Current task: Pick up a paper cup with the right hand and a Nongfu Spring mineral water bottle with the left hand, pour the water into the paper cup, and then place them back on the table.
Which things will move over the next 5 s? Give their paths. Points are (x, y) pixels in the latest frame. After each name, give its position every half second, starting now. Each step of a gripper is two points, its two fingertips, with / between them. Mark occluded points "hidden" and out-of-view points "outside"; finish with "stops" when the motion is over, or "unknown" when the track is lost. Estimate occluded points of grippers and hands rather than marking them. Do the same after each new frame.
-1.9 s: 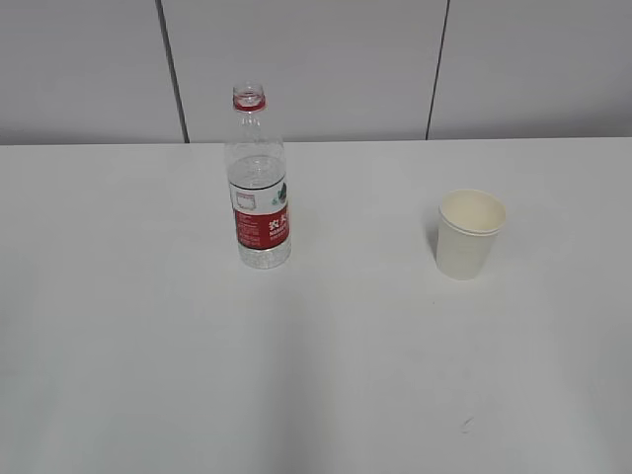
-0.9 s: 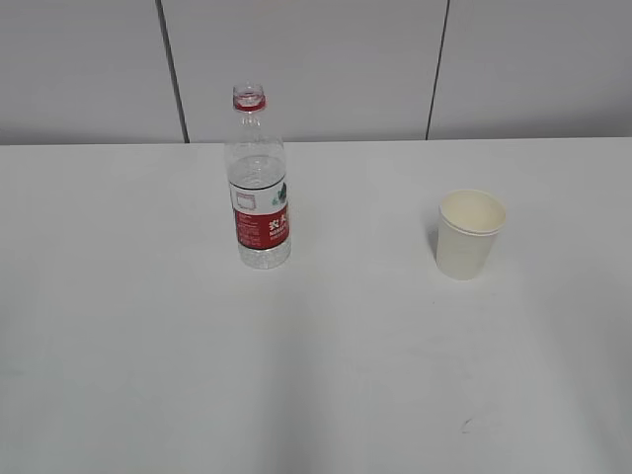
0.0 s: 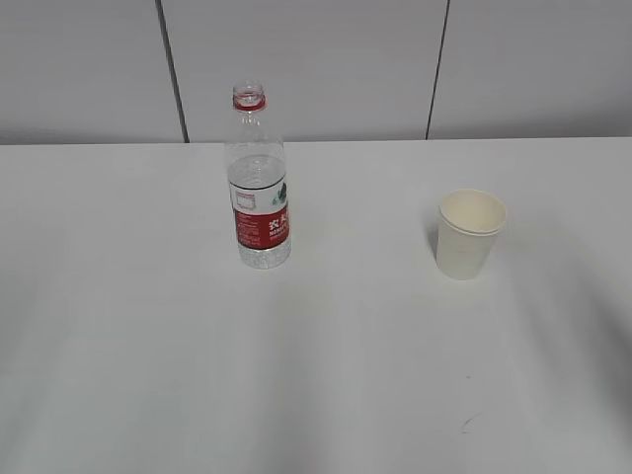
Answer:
robot's left gripper: outside outside outside (30, 182)/(53, 186) (49, 213)/(71, 217) (49, 213)/(71, 217) (49, 213)/(71, 217) (49, 213)/(71, 217) (49, 213)/(71, 217) (49, 213)/(71, 217) (54, 214)/(77, 219)
robot's right gripper: outside outside (600, 188)/outside (536, 199)/(597, 179) (487, 222)/(538, 204) (481, 260)/(529, 251) (481, 269)/(529, 261) (465, 266)/(515, 258) (444, 248)/(491, 240) (433, 239)/(478, 231) (433, 234)/(474, 227)

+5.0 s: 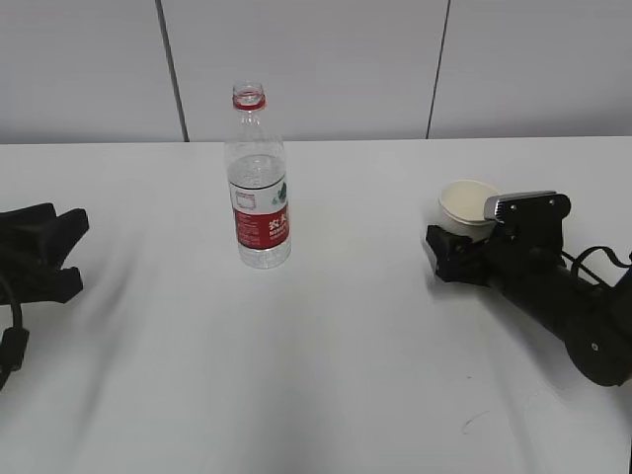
clear water bottle with red label: (258, 184) (258, 184) (258, 184) (258, 184) (258, 184) (258, 184) (258, 184) (259, 184) (257, 182) (250, 184) (242, 187)
white paper cup: (467, 225) (447, 233) (427, 240) (426, 240) (426, 240) (426, 240) (424, 241) (417, 245) (370, 252) (335, 262) (329, 268)
robot's left gripper: (56, 215)/(79, 220) (70, 226)/(111, 240) (128, 242)/(163, 259) (211, 225)/(244, 241) (225, 212)/(258, 226) (222, 203)/(266, 220) (255, 175)/(290, 192) (261, 181)/(286, 194) (263, 180)/(282, 189) (257, 175)/(275, 192) (253, 173)/(265, 196)
robot's right gripper: (434, 233)/(473, 227) (421, 241)/(453, 231) (399, 254)/(429, 239) (398, 255)/(428, 239) (398, 255)/(428, 239) (398, 254)/(427, 239) (398, 254)/(428, 238) (393, 259)/(421, 242) (349, 270)/(372, 245) (308, 287)/(328, 258) (306, 294)/(325, 263)

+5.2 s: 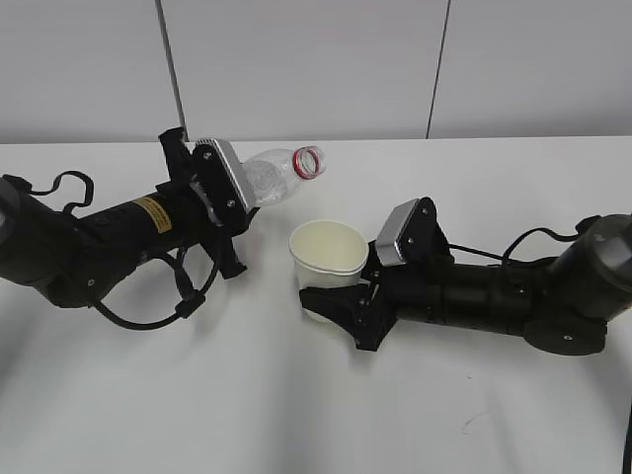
clear water bottle with red label: (239, 188) (243, 180) (245, 172) (244, 166) (244, 167) (242, 164) (239, 159) (238, 155) (238, 151) stops
robot's left gripper: (251, 172)/(262, 195) (254, 159)/(262, 184) (255, 158)/(260, 183) (250, 142)/(256, 166) (252, 142)/(255, 166) (249, 135)/(252, 159) (246, 134)/(249, 158) (244, 125)/(248, 149) stops
robot's right gripper: (306, 294)/(325, 263) (309, 282)/(331, 254) (311, 279)/(332, 252) (313, 284)/(335, 257) stops

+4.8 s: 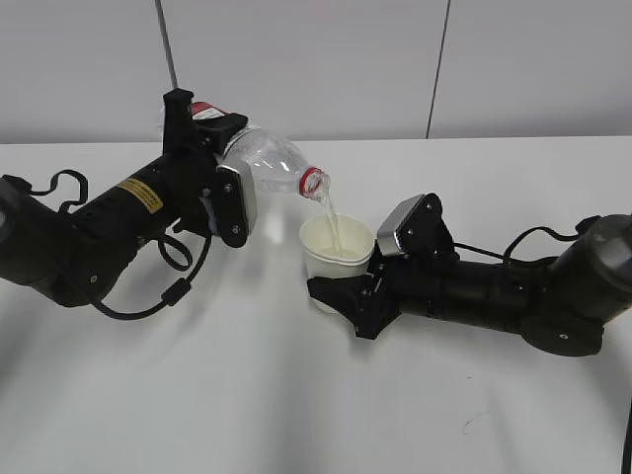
clear water bottle with red label: (236, 149) (233, 147) (233, 147) (233, 147) (234, 146) (225, 143) (208, 137) (197, 144) (192, 157) (188, 168) (188, 168)
white paper cup: (337, 263) (337, 263) (338, 263) (338, 263) (338, 263) (338, 262) (340, 257) (341, 255) (342, 253) (351, 245) (387, 216)
robot's left gripper: (243, 124)/(246, 148) (240, 123)/(244, 147) (240, 123)/(244, 147) (240, 123)/(244, 146) (239, 123)/(244, 146) (235, 122)/(245, 146) (211, 121)/(232, 137) (201, 151)/(223, 156) (193, 170)/(215, 172) stops
robot's right gripper: (314, 284)/(336, 257) (314, 283)/(336, 257) (314, 283)/(336, 257) (314, 283)/(336, 256) (314, 282)/(336, 256) (314, 282)/(336, 256) (316, 277)/(339, 252) (317, 275)/(340, 251) (317, 275)/(341, 251) (323, 264)/(348, 243) (364, 225)/(396, 214)

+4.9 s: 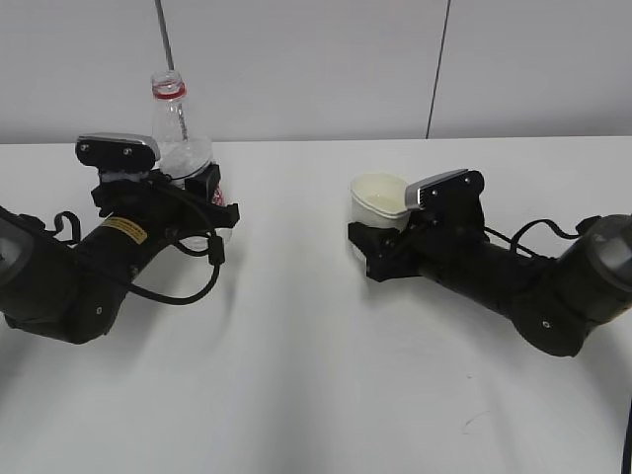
white paper cup: (380, 218) (424, 204) (424, 210) stops
robot's left gripper: (192, 171)/(215, 173) (192, 171)/(215, 173) (192, 171)/(215, 173) (192, 171)/(215, 173) (192, 171)/(215, 173) (192, 171)/(215, 174) (187, 173)/(222, 177) (189, 173)/(226, 178) (166, 197)/(204, 204) (115, 222)/(158, 227) (84, 256)/(130, 259)
robot's right gripper: (356, 229)/(387, 216) (397, 216)/(431, 209) (397, 221)/(430, 214) (393, 223)/(434, 215) (398, 230)/(440, 221) (419, 244)/(462, 235) (435, 245)/(481, 235) (439, 253)/(485, 243) (445, 261)/(491, 251) (467, 264)/(517, 253) (492, 288)/(546, 276)

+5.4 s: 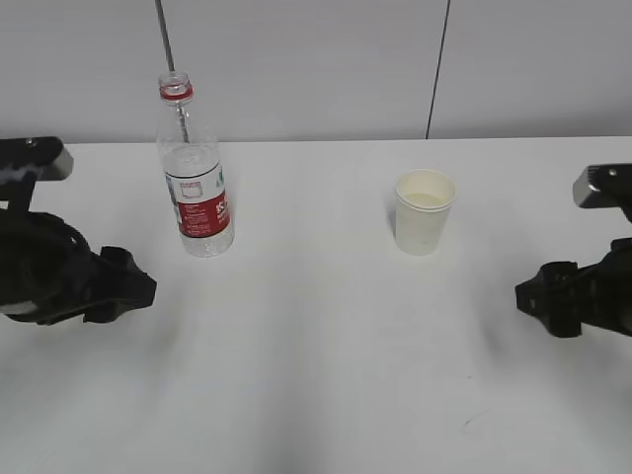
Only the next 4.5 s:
robot's left gripper: (93, 287)/(140, 290) (14, 307)/(65, 317) outside outside/(8, 351) outside outside outside stops
robot's right gripper: (523, 295)/(582, 289) (578, 306)/outside (612, 339)/outside (609, 340)/outside (597, 330)/outside outside outside outside outside outside

